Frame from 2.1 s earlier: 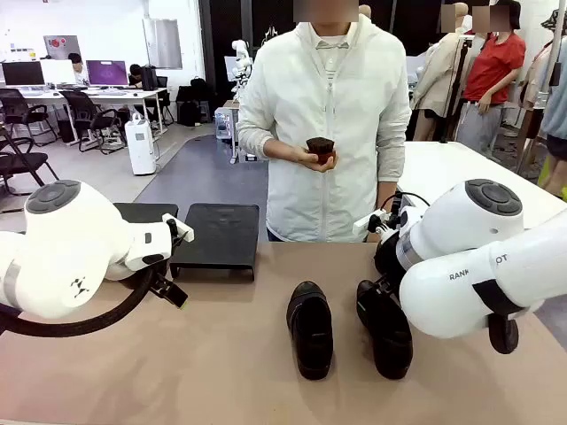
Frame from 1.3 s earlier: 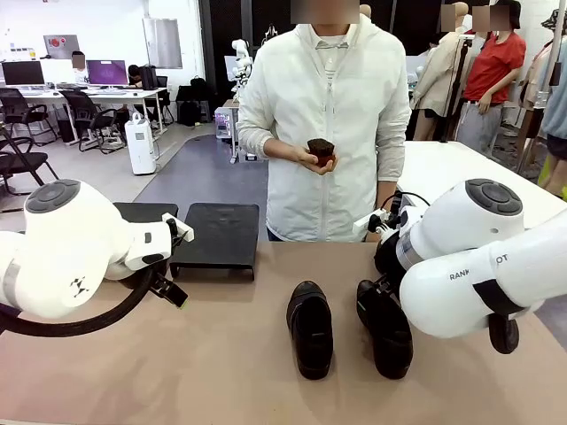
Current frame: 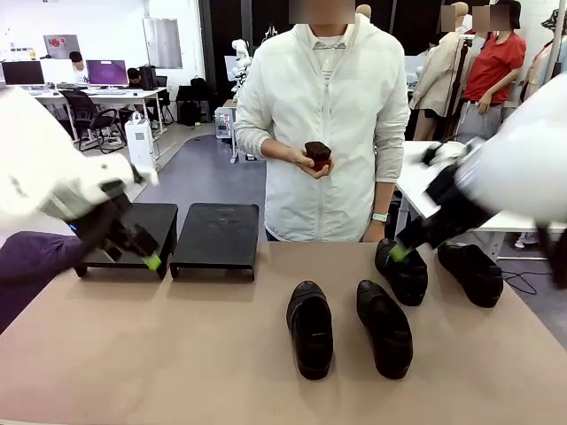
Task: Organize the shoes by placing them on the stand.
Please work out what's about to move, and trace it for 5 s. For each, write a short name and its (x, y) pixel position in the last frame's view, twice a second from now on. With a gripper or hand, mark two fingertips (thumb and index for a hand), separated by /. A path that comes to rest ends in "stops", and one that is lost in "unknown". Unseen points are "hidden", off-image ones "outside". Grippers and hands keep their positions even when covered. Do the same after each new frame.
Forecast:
black leather shoe: (310, 330) (310, 330) (310, 330) (310, 330) (311, 329) (313, 275) (307, 217) (307, 202) (308, 196) (310, 192) (316, 190)
red-brown shoe brush: (318, 156) (317, 158) (306, 163) (295, 168) (285, 173) (286, 174) (280, 170) (283, 163) (290, 156) (297, 153) (305, 158)
hand on the left: (314, 164)/(329, 166) (312, 166)/(327, 169) (299, 171)/(313, 176) (285, 177)/(300, 183) (274, 181)/(288, 189) (276, 183)/(290, 190) (270, 179)/(284, 185) (278, 166)/(289, 172) (291, 151)/(297, 159) (302, 144)/(307, 151) (309, 148)/(320, 153)
hand on the right: (362, 243)/(369, 252) (362, 243)/(369, 252) (343, 257)/(354, 278) (324, 271)/(340, 304) (322, 312)/(337, 345) (324, 266)/(335, 297) (320, 208)/(325, 236) (320, 191)/(323, 220) (321, 185)/(324, 214) (324, 180)/(327, 210) (331, 177)/(333, 208)
robot's left gripper: (153, 264)/(120, 256) (83, 233)/(56, 236) (99, 233)/(72, 234) stops
robot's right gripper: (431, 245)/(398, 253) (525, 225)/(487, 214) (514, 224)/(475, 216) (514, 225)/(476, 216) (502, 224)/(465, 220) outside outside (530, 237)/(491, 232) (499, 238)/(463, 237) (475, 257)/(442, 257) (440, 274)/(409, 272)

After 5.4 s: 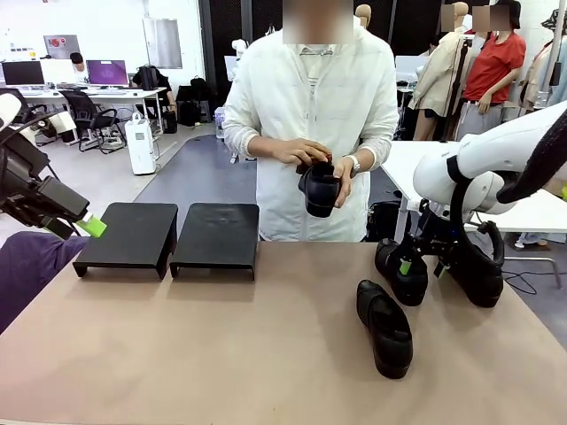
black leather shoe: (401, 271) (401, 271) (401, 271) (400, 271) (406, 264) (441, 232) (489, 228) (500, 232) (510, 236) hidden (562, 239)
black leather shoe: (320, 189) (324, 186) (329, 184) (325, 183) (317, 183) (315, 181) (314, 203) (312, 242) (310, 282) (315, 324) (315, 328)
red-brown shoe brush: (312, 161) (315, 159) (319, 158) (313, 159) (292, 159) (279, 151) (279, 152) (278, 156) (277, 160) (280, 166) (290, 163)
hand on the left: (315, 151)/(330, 155) (319, 150)/(334, 153) (322, 148)/(338, 151) (316, 148)/(331, 151) (292, 146)/(303, 152) (272, 143)/(282, 154) (272, 144)/(281, 156) (272, 149)/(279, 161) (272, 153)/(277, 166) (275, 158)/(279, 173) (286, 156)/(291, 169)
hand on the right: (337, 175)/(338, 207) (342, 174)/(342, 205) (346, 172)/(346, 204) (343, 171)/(342, 202) (334, 170)/(336, 201) (331, 167)/(334, 197) (329, 192)/(333, 223) (327, 234)/(334, 268) (325, 276)/(334, 312) (329, 322)/(339, 358) (331, 265)/(332, 294)
robot's right gripper: (438, 274)/(406, 270) (439, 263)/(408, 255) (431, 269)/(406, 263) (421, 270)/(411, 268) (417, 268)/(416, 267) (465, 230)/(464, 230) (535, 242)/(533, 241) (513, 245)/(511, 244) (504, 235)/(502, 235) outside outside

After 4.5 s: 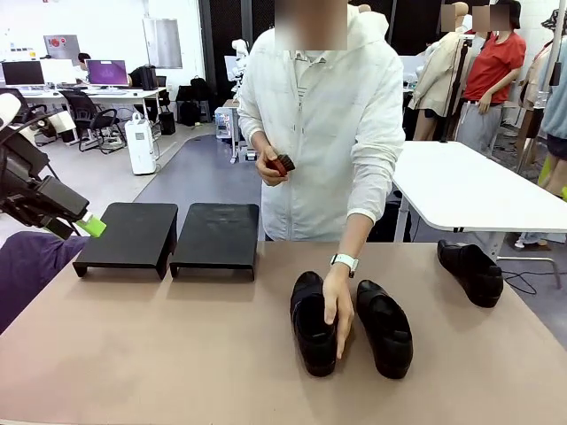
black leather shoe: hidden (562, 239) (481, 255) (347, 281) (240, 308) (240, 336) (242, 350) (246, 353) (249, 356) stops
red-brown shoe brush: (280, 166) (290, 163) (294, 159) (294, 154) (293, 151) (295, 153) (295, 156) (296, 160) (296, 165) (295, 162) (295, 159)
hand on the left: (275, 158)/(279, 173) (286, 156)/(291, 169) (291, 153)/(296, 166) (292, 150)/(295, 162) (293, 147)/(296, 159) (293, 147)/(299, 160) (292, 150)/(299, 163) (292, 155)/(298, 168) (292, 159)/(296, 174) (292, 156)/(296, 170) (291, 152)/(296, 166)
hand on the right: (329, 322)/(339, 358) (331, 265)/(332, 294) outside outside outside (365, 217)/(372, 239) (374, 243)/(382, 269) (388, 286)/(399, 319) (403, 329)/(416, 368) outside outside
robot's right gripper: outside outside (521, 225)/(518, 224) (340, 250)/(338, 250) (255, 306)/(253, 306) (257, 344)/(255, 344) (262, 342)/(251, 340) (274, 334)/(241, 326) (302, 297)/(259, 286) (261, 319)/(213, 312) (276, 302)/(230, 293)

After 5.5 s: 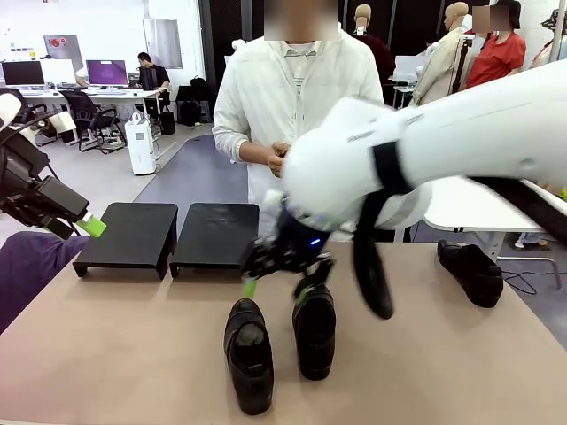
black leather shoe: hidden hidden hidden (324, 184) (332, 186) (342, 189) (351, 191) (361, 194) (367, 195) (361, 191) (361, 188)
red-brown shoe brush: (294, 157) (294, 155) (294, 154) (293, 153) (303, 154) (315, 157) (327, 160) (338, 162) (341, 163) stops
hand on the left: (291, 148)/(297, 163) (290, 147)/(297, 161) (290, 146)/(297, 160) (290, 145)/(298, 158) (300, 147)/(310, 158) (314, 149)/(325, 158) (327, 151)/(340, 158) (340, 153)/(355, 158) (344, 152)/(360, 156) stops
hand on the right: outside outside outside (337, 173)/(340, 211) (345, 175)/(349, 213) (356, 178)/(360, 216) (366, 181)/(372, 219) (376, 183)/(383, 222) (383, 183)/(390, 222) (375, 179)/(383, 218) (374, 176)/(382, 216)
robot's left gripper: (98, 231)/(70, 233) (98, 231)/(70, 232) (98, 231)/(70, 232) (98, 231)/(70, 232) (103, 232)/(76, 233) (226, 287)/(188, 277) (226, 287)/(188, 277) (255, 299)/(210, 292) (252, 305)/(204, 302) (266, 322)/(216, 327) (290, 334)/(244, 342)
robot's right gripper: (303, 295)/(258, 286) (506, 252)/(465, 225) outside/(534, 196) stops

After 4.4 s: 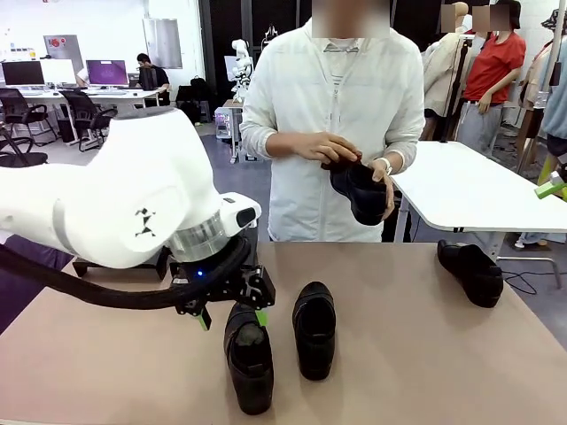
black leather shoe: (249, 356) (249, 356) (249, 356) (249, 356) (249, 356) (246, 353) (218, 318) (155, 283) (170, 291) (165, 220) (170, 211)
hand on the right: (376, 180)/(383, 219) (374, 176)/(382, 216) (376, 174)/(383, 215) (381, 174)/(388, 217) (380, 174)/(388, 216) (378, 174)/(388, 216) (377, 172)/(389, 213) (378, 169)/(391, 210) (378, 168)/(389, 209) (372, 167)/(383, 208) (373, 167)/(384, 207)
robot's left gripper: (262, 320)/(212, 324) (286, 329)/(239, 338) (293, 345)/(248, 351) (287, 346)/(256, 350) (273, 352)/(264, 353) (266, 350)/(264, 350) (224, 321)/(223, 321) (166, 284)/(164, 284) (180, 304)/(178, 304) (181, 210)/(179, 210) (185, 206)/(184, 205)

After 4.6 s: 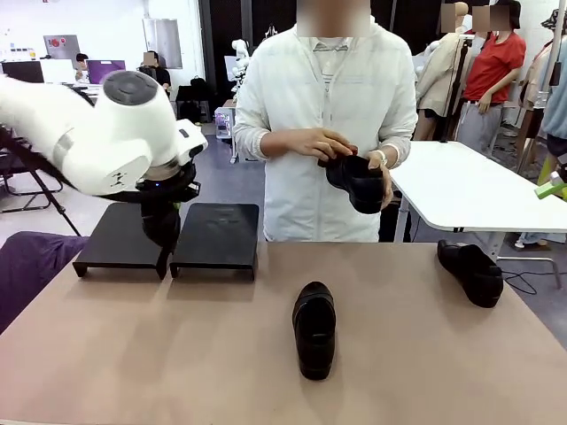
black leather shoe: (164, 205) (172, 212) (179, 219) (184, 224) (187, 228) stops
black leather shoe: (358, 182) (359, 182) (361, 181) (365, 180) (368, 180) (369, 180) (368, 181) (365, 181) (363, 180) stops
hand on the right: (371, 167)/(382, 208) (373, 167)/(384, 207) (376, 167)/(386, 207) (381, 165)/(392, 206) (384, 165)/(396, 205) (386, 165)/(398, 205) (384, 166)/(395, 206) (380, 166)/(391, 206) (379, 165)/(390, 205) (376, 164)/(388, 203) (376, 160)/(388, 200)
robot's left gripper: (177, 203)/(175, 203) (183, 205)/(182, 205) (189, 213)/(188, 213) (194, 219)/(192, 219) (201, 223)/(193, 222) (210, 219)/(185, 216) (208, 202)/(170, 202) (171, 185)/(131, 191) (66, 235)/(26, 254) (62, 249)/(21, 268) (60, 247)/(19, 265)

